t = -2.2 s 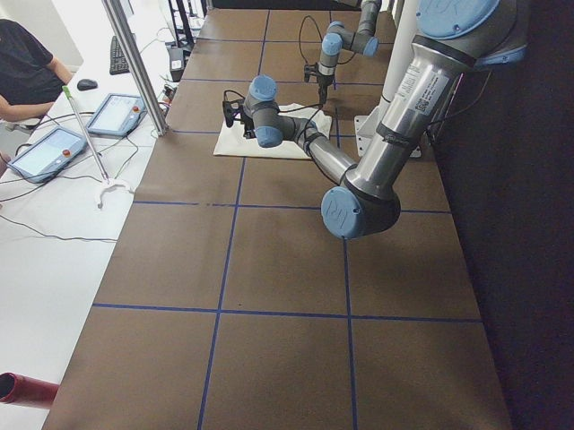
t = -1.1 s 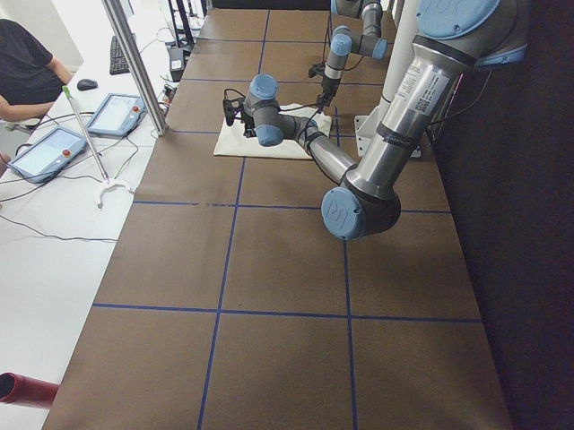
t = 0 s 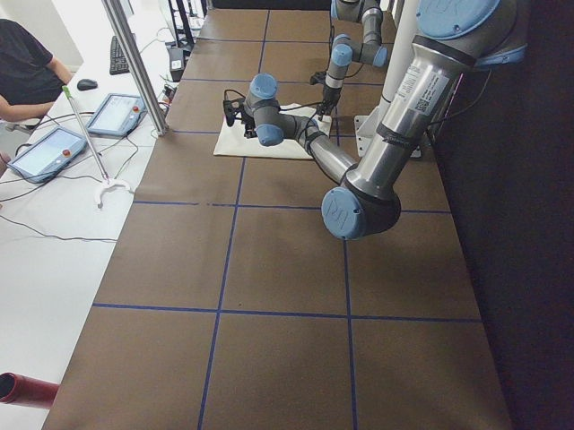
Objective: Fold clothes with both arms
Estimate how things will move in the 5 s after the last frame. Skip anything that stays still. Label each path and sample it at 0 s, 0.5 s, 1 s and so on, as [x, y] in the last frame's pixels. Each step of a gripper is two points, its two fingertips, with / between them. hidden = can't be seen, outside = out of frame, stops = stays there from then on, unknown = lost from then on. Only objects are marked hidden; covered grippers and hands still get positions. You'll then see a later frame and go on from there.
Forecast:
robot's left gripper: [246, 136]/[243, 124] [246, 136]/[243, 125] [246, 136]/[243, 125] [246, 137]/[243, 125] [247, 135]/[243, 124] [262, 131]/[257, 120] [282, 131]/[277, 120] stops

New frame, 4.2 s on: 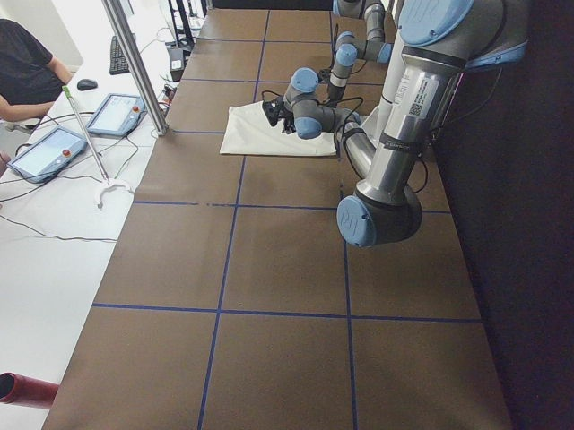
robot's left gripper: [283, 132]/[278, 121] [283, 131]/[278, 120] [286, 130]/[281, 120] [310, 141]/[304, 130] [333, 152]/[326, 142] [339, 154]/[333, 146] [337, 143]/[337, 143] [347, 117]/[347, 116] [306, 113]/[306, 112] [286, 126]/[286, 126] [271, 135]/[271, 135]
robot's right gripper: [324, 117]/[331, 111] [327, 116]/[329, 114] [328, 114]/[328, 113] [328, 112]/[328, 111] [328, 112]/[328, 111] [328, 111]/[328, 111] [329, 110]/[329, 110] [336, 98]/[336, 98] [307, 90]/[308, 90] [288, 101]/[288, 101] [276, 109]/[276, 109]

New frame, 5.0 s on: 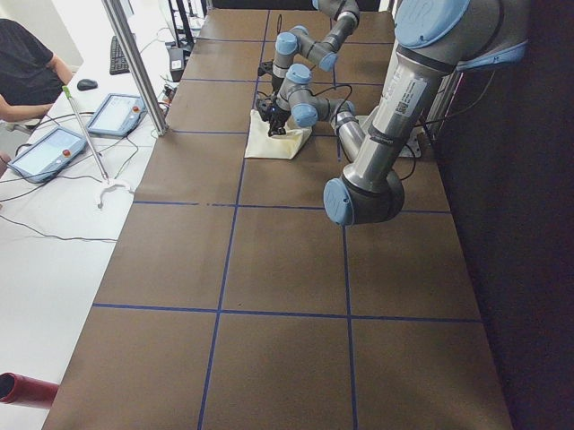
robot's left gripper: [271, 135]/[271, 135] [262, 139]/[262, 139] [256, 143]/[256, 142] [251, 144]/[251, 142] [260, 142]/[259, 140] [265, 145]/[265, 144] [279, 146]/[279, 146] [293, 150]/[293, 150] [305, 144]/[305, 144] [299, 128]/[299, 128] [290, 130]/[290, 130]
robot's right gripper: [276, 109]/[276, 109] [271, 111]/[271, 111] [267, 111]/[268, 111] [265, 114]/[265, 114] stops

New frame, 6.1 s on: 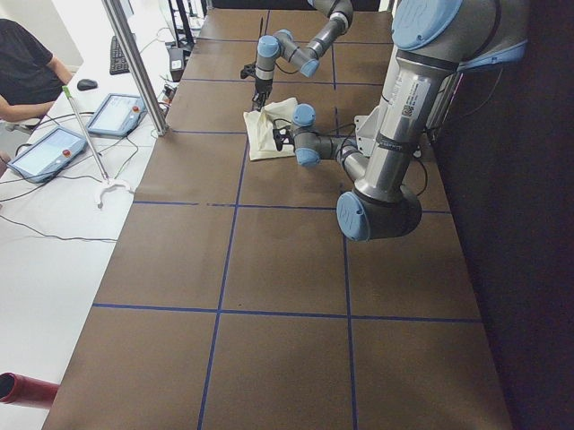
robot's left gripper: [295, 151]/[295, 151] [295, 151]/[295, 151] [296, 149]/[296, 149] [296, 148]/[296, 148] [296, 147]/[296, 147] [292, 143]/[292, 143] [273, 158]/[273, 158] [252, 203]/[252, 203] [231, 256]/[232, 255] [245, 274]/[250, 253] [250, 286]/[256, 255]
robot's right gripper: [259, 112]/[261, 110] [250, 99]/[258, 92] [272, 112]/[276, 107] [273, 117]/[273, 117] [254, 117]/[254, 117] [237, 98]/[237, 98] [241, 61]/[241, 61] [254, 28]/[254, 28] [269, 20]/[269, 20] [274, 20]/[274, 15] [274, 20]/[274, 11]

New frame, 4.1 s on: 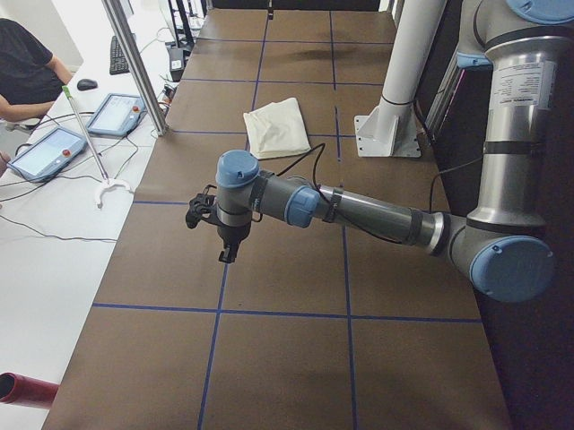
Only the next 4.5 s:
robot's left gripper: [232, 260]/[232, 259] [246, 275]/[252, 250] [250, 287]/[256, 257] [248, 291]/[254, 260] [248, 299]/[254, 268] [248, 304]/[253, 273] stops
robot's right gripper: [270, 19]/[270, 19] [274, 20]/[274, 14] [274, 20]/[274, 11] [274, 19]/[274, 11] [274, 18]/[274, 10] [273, 16]/[273, 8] [275, 13]/[275, 5] [284, 12]/[283, 4] stops

